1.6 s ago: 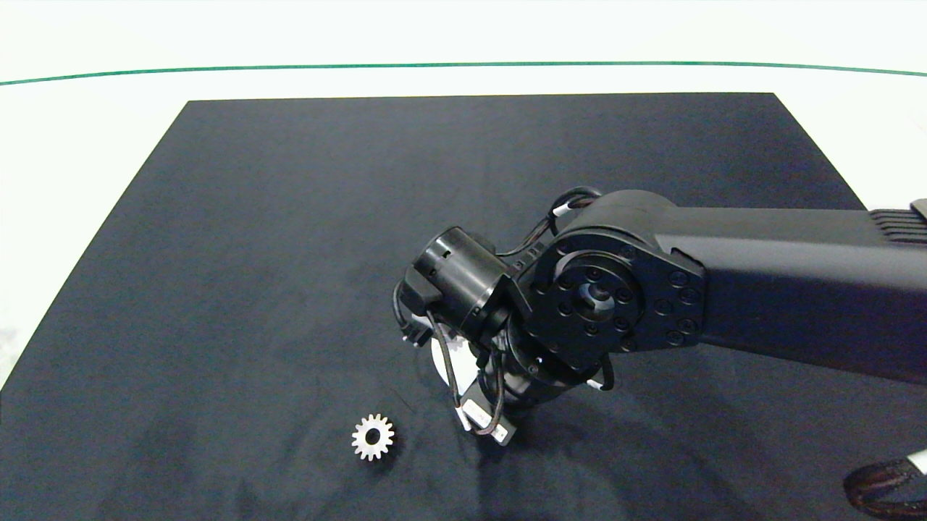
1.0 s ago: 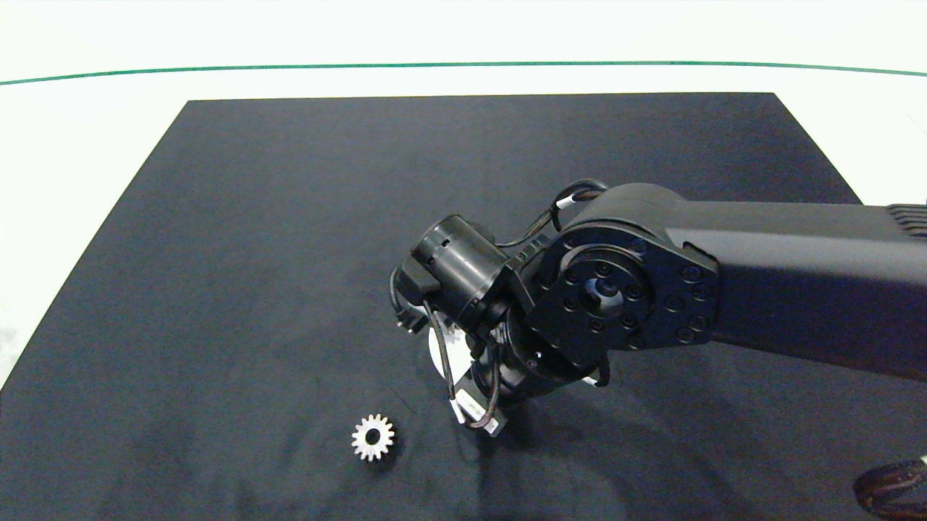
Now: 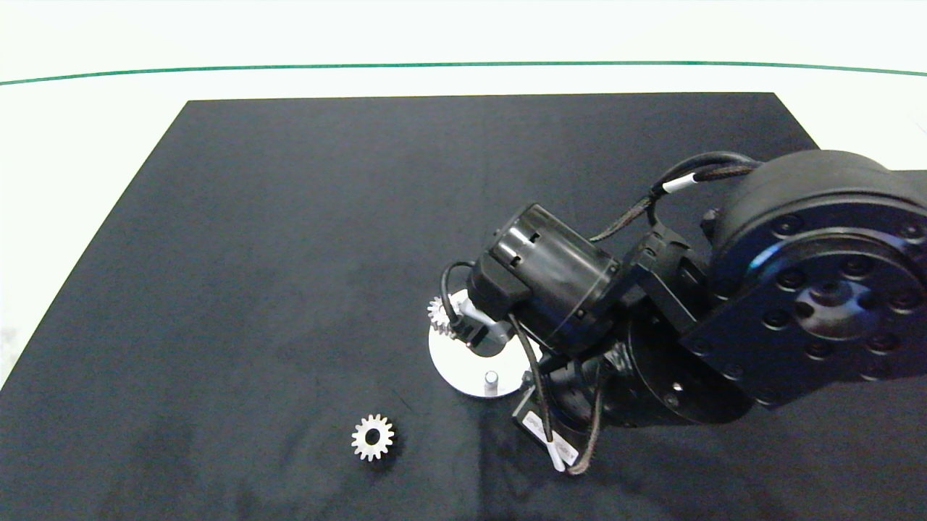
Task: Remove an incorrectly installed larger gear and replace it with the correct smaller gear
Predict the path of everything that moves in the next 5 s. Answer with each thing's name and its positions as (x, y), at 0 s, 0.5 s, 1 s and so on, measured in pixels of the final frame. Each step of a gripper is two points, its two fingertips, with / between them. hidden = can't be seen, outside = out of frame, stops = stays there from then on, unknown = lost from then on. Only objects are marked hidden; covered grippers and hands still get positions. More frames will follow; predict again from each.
robot's left gripper: outside outside outside outside outside outside/(99, 401) (132, 384)/(248, 373) (213, 420)/(325, 422) (273, 410)/(377, 418) (293, 424)/(394, 431) (317, 427)/(415, 428)
robot's right gripper: (543, 383)/(551, 372) (609, 430)/(616, 420) (633, 444)/(666, 405) (622, 457)/(680, 390) (636, 418)/(703, 355) (706, 331)/(804, 301) (743, 321)/(851, 299) (761, 315)/(872, 297) (776, 312)/(889, 295) (785, 310)/(900, 293) (785, 313)/(900, 295)

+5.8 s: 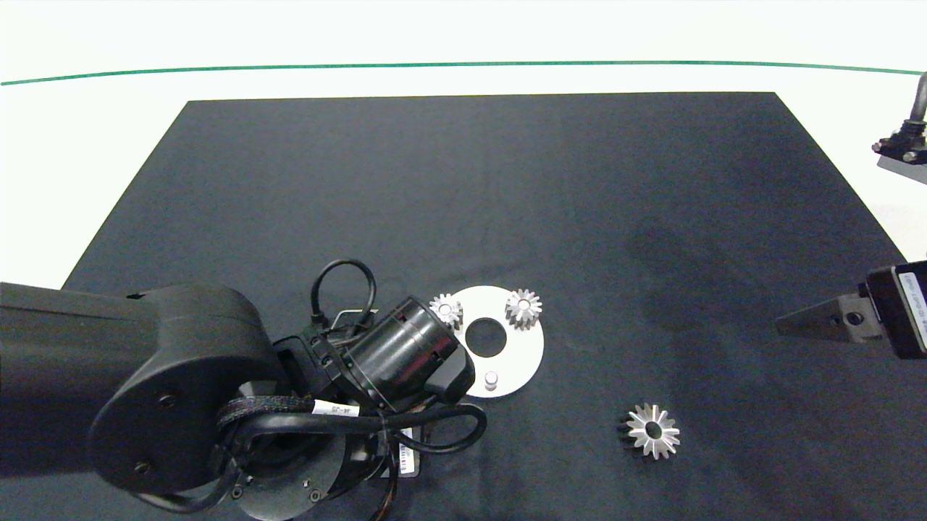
robot's left gripper: (334, 433)/(411, 434) (342, 434)/(404, 435) (349, 433)/(397, 434) (352, 435)/(396, 435) (359, 437)/(389, 437) (365, 440)/(380, 441) (373, 446)/(376, 447) (366, 427)/(366, 427) (411, 397)/(411, 397) (483, 382)/(483, 382) (513, 377)/(513, 377)
robot's right gripper: (785, 316)/(900, 298) (785, 316)/(900, 298) (784, 319)/(898, 300) (784, 320)/(898, 301) (783, 322)/(897, 303) (783, 321)/(897, 302) (787, 319)/(901, 300) (820, 311)/outside (909, 294)/outside outside outside

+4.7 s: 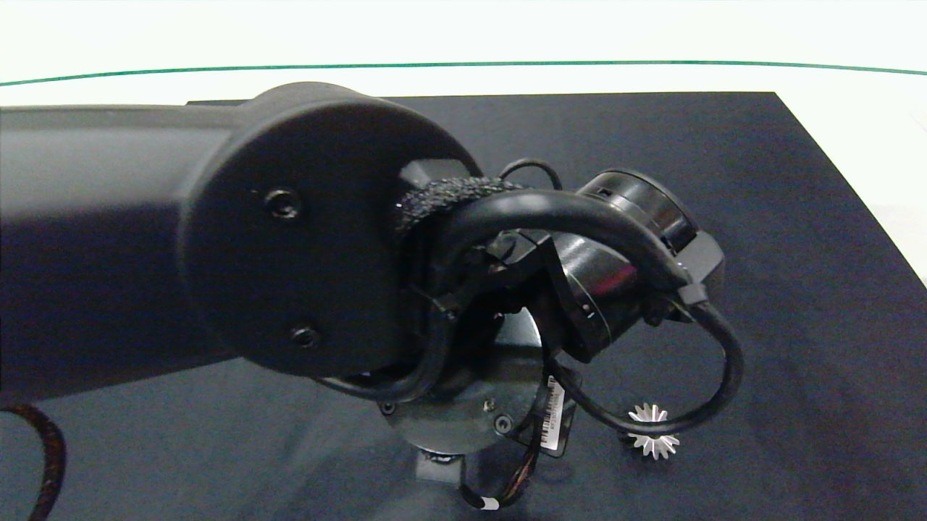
robot's left gripper: (496, 383)/(496, 383) (520, 375)/(520, 375) (511, 369)/(511, 369) (501, 365)/(501, 365) (485, 362)/(485, 362) (486, 366)/(486, 366) (487, 368)/(487, 368) (488, 370)/(488, 370) (470, 364)/(514, 384) (450, 357)/(536, 395) (372, 345)/(470, 376)

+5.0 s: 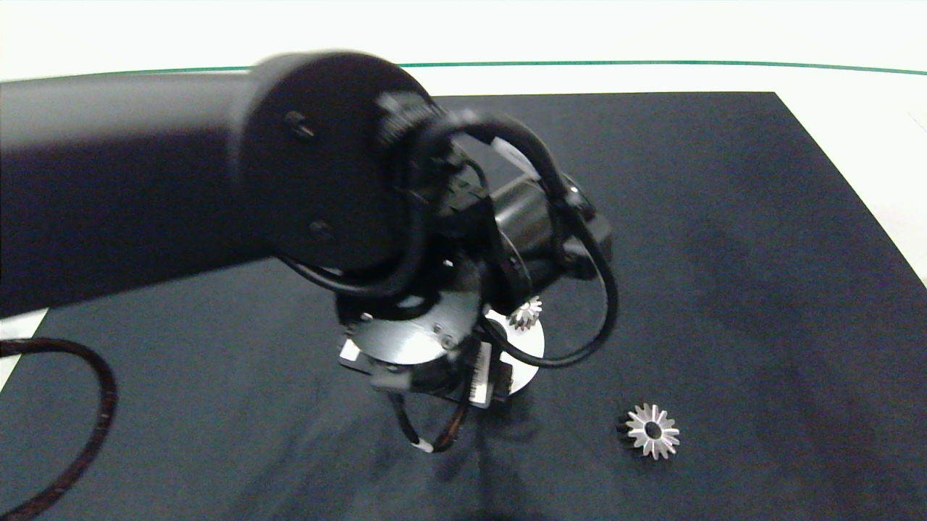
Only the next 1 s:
robot's left gripper: (372, 345)/(470, 376) (143, 338)/(285, 341) outside/(127, 291)
robot's right gripper: outside outside (869, 317)/outside

